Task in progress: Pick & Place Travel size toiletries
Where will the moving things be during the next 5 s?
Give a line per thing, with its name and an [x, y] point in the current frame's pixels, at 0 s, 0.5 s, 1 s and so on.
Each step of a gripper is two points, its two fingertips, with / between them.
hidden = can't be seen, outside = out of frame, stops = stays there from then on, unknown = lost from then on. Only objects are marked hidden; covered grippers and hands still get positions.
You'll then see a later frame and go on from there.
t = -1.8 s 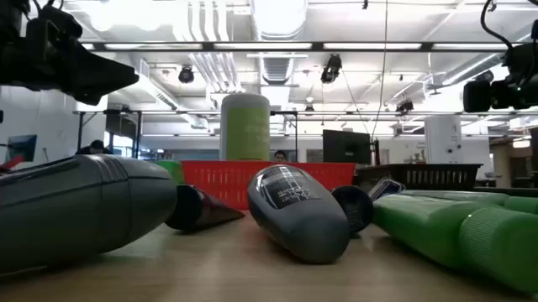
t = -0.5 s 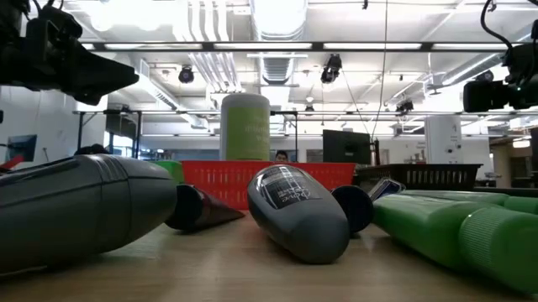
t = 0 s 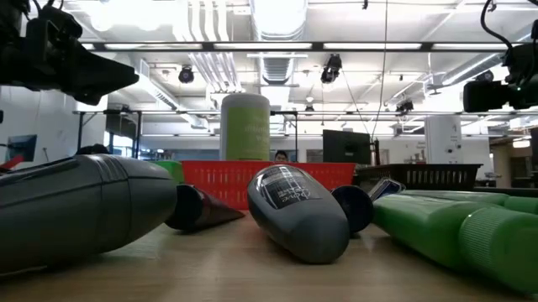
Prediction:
robot's right gripper: [491, 99]/[510, 97] [489, 99]/[510, 97] [428, 73]/[428, 81] [422, 42]/[422, 47] [354, 39]/[352, 41] [324, 74]/[324, 79] [326, 38]/[325, 48] [397, 98]/[407, 115] [477, 92]/[500, 115] outside outside

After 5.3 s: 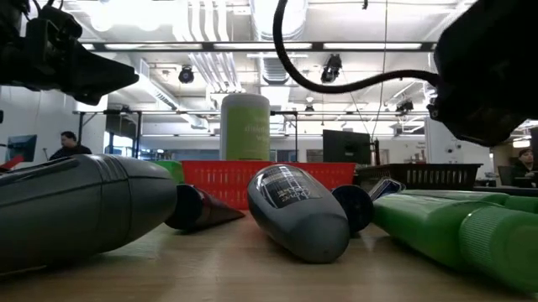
robot's left gripper: [137, 88]/[132, 82] [137, 89]/[132, 83] [137, 89]/[132, 83] [137, 89]/[132, 83] [137, 89]/[132, 83] [137, 89]/[132, 83] [138, 87]/[133, 80] [137, 47]/[132, 26] [136, 61]/[135, 42] [117, 82]/[124, 66] [39, 69]/[32, 37]
robot's right gripper: outside outside outside [384, 128]/[407, 138] [385, 169]/[408, 175] [365, 134]/[396, 148] [360, 117]/[390, 135] stops

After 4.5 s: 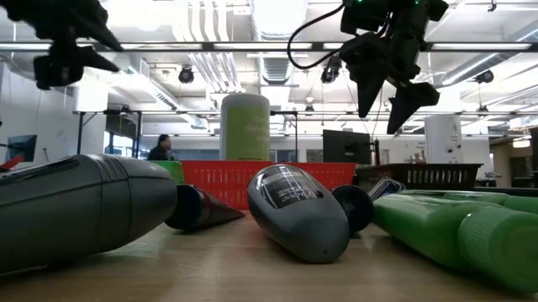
gray Dove bottle with blue label: hidden hidden hidden hidden hidden hidden hidden hidden [50, 120] [171, 73] [239, 65]
robot's left gripper: [117, 82]/[124, 66] [39, 69]/[32, 37] outside outside outside outside outside outside [24, 129]/outside [160, 88]/[160, 82] [228, 83]/[232, 78]
robot's right gripper: [361, 117]/[388, 135] [362, 116]/[387, 134] [363, 114]/[384, 132] [360, 113]/[388, 133] [362, 113]/[387, 132] [363, 114]/[387, 132] [366, 115]/[392, 134] [363, 110]/[386, 128] [328, 52]/[353, 87] [291, 23]/[312, 63] [286, 23]/[309, 66]

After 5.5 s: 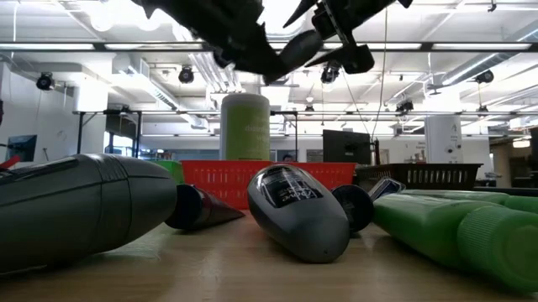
gray Dove bottle with blue label: [293, 55] [297, 53] [299, 50] [302, 49] [309, 53] [351, 84] [398, 118] [410, 149] [397, 166] stops
robot's left gripper: [279, 75]/[286, 71] [282, 71]/[289, 68] [282, 70]/[289, 67] [285, 67]/[291, 64] [281, 72]/[291, 67] [238, 82]/[246, 78] [234, 78]/[243, 70] [228, 84]/[237, 79] [227, 83]/[237, 79] [210, 100]/[217, 98] [171, 118]/[172, 106]
robot's right gripper: [285, 27]/[305, 65] [289, 30]/[309, 67] [289, 35]/[308, 66] [289, 38]/[307, 67] [294, 45]/[307, 67] [386, 86]/[405, 101] [418, 129]/[435, 140] [408, 133]/[423, 144] [381, 122]/[399, 135] [375, 113]/[393, 123] [394, 101]/[415, 108]

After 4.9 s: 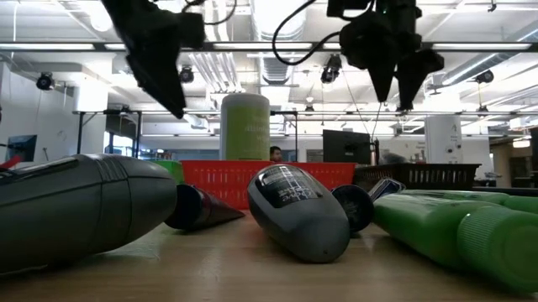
dark gray Dove bottle: [71, 212] [71, 212] [71, 212] [71, 212] [71, 212] [77, 208] [126, 129] [174, 50] [229, 13] [249, 6] [266, 3]
robot's left gripper: [181, 117]/[183, 107] [110, 72]/[90, 16] [29, 59]/outside outside outside outside [3, 183]/outside [155, 40]/[161, 21] [225, 31]/[231, 25] [242, 18]/[251, 11] [260, 14]/[271, 8]
robot's right gripper: [384, 102]/[406, 110] [426, 101]/[435, 102] [440, 105]/[446, 106] [456, 105]/[462, 107] [446, 107]/[453, 111] [443, 106]/[451, 111] [443, 97]/[450, 109] outside/[354, 1] outside/[321, 21] outside/[304, 9] outside/[300, 11]

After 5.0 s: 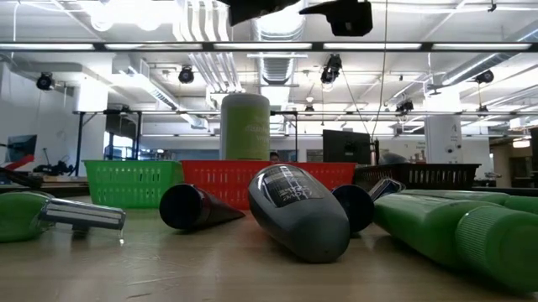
dark gray Dove bottle: [266, 3] [272, 1] [272, 1] [276, 2] [284, 7] [368, 80] [413, 123] [420, 137] [405, 126] [397, 120] [390, 135]
robot's left gripper: [260, 14]/[271, 8] [268, 10]/[280, 2] [268, 10]/[280, 3] [269, 12]/[280, 6] [264, 22]/[277, 14] [218, 51]/[228, 46] [204, 68]/[214, 64] [201, 71]/[212, 67] stops
robot's right gripper: outside/[300, 11] outside/[294, 8] outside/[292, 7] outside/[290, 9] outside/[296, 18] [374, 83]/[385, 99] [413, 117]/[419, 130] [418, 133]/[423, 146] [383, 112]/[391, 120] [388, 111]/[406, 116] [380, 139]/[402, 145]

